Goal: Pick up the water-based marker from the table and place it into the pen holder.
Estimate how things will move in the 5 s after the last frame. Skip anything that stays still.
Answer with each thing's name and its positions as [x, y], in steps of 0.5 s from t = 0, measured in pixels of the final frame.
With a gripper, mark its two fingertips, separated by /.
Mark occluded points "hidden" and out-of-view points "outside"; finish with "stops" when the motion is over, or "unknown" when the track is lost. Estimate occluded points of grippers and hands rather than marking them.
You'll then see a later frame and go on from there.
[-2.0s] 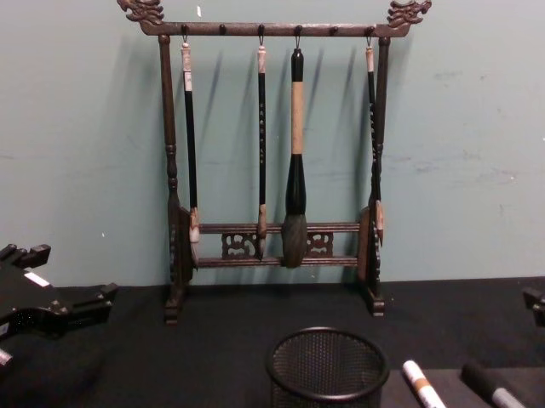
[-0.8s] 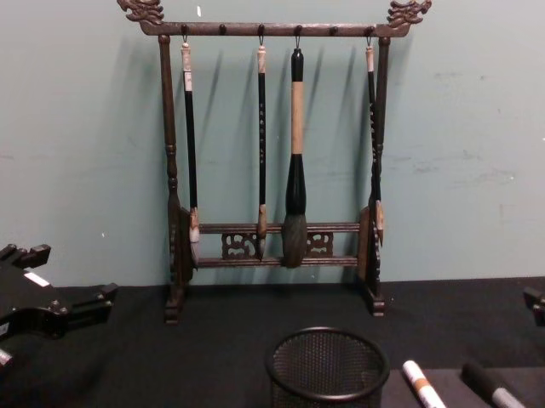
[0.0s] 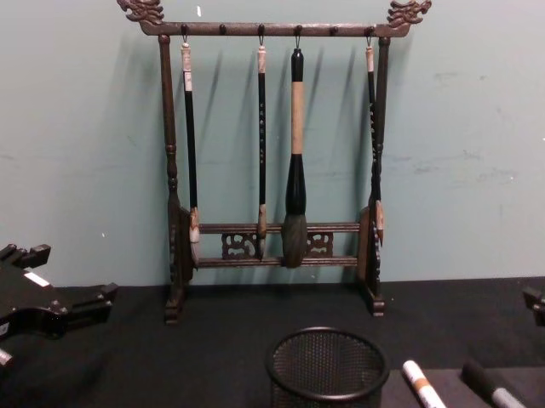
white paint marker with orange band: [433, 402] [433, 402] [433, 402] [433, 402] [433, 402] [433, 402] [433, 402] [441, 403] [439, 403] [443, 403] [449, 401]
robot's right gripper: [533, 296]/outside [520, 304]/outside [490, 324]/outside [468, 347]/[520, 318] [463, 379]/[515, 349] [463, 387]/[515, 358] [454, 395]/[506, 366] [454, 398]/[507, 370] [453, 397]/[505, 369] [455, 399]/[507, 371] [461, 394]/[498, 375]

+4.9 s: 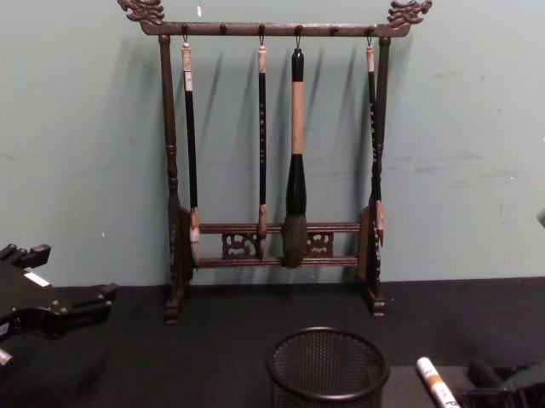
grey marker with black cap: [512, 400] [509, 378] [506, 356] [502, 335] [436, 305] [370, 275] [318, 283] [309, 295] [299, 307] [301, 364] [303, 374]
robot's right gripper: [460, 395]/[500, 374] [474, 388]/[489, 380] [475, 387]/[488, 380] [474, 313]/[487, 307] [417, 229]/[430, 223] [329, 212]/[342, 206] [277, 245]/[290, 240] [259, 261]/[273, 256] [258, 276]/[272, 269] [249, 277]/[277, 264] [235, 283]/[289, 259]

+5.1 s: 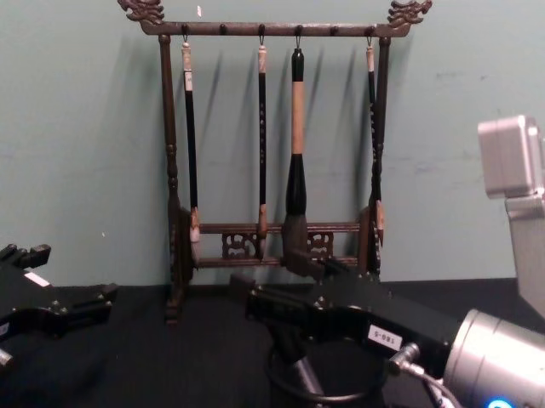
robot's right gripper: [235, 284]/[292, 259] [296, 241]/[352, 221] [404, 267]/[461, 249] [410, 337]/[467, 314] [408, 374]/[464, 350] [407, 384]/[463, 362] [407, 391]/[463, 368] [406, 393]/[462, 369] [411, 390]/[455, 371] [426, 384]/[444, 377] [431, 383]/[441, 378]

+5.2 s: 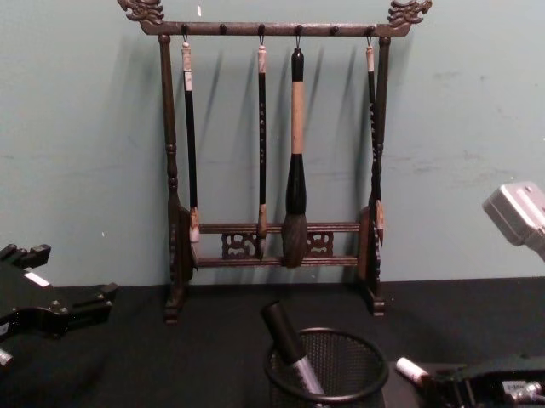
white paint marker with orange band: [450, 400] [435, 342] [419, 283] [360, 256] [317, 267] [304, 291] [302, 304] [305, 331] [307, 369] [309, 366] [310, 365]
robot's right gripper: [431, 383]/[441, 378] [424, 341]/[435, 337] [397, 254]/[408, 251] [326, 209]/[336, 207] [287, 232]/[298, 230] [274, 258]/[285, 255] [275, 271]/[286, 268] [272, 271]/[287, 267] [256, 274]/[298, 264] [274, 257]/[331, 246] [383, 236]/[442, 224]

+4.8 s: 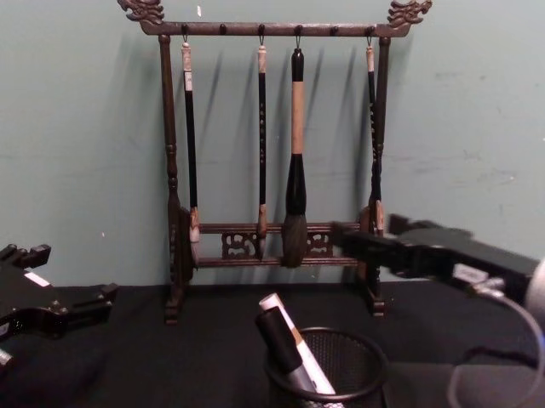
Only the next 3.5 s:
robot's right gripper: [337, 233]/[394, 222] [439, 258]/[501, 243] [451, 311]/[514, 290] stops

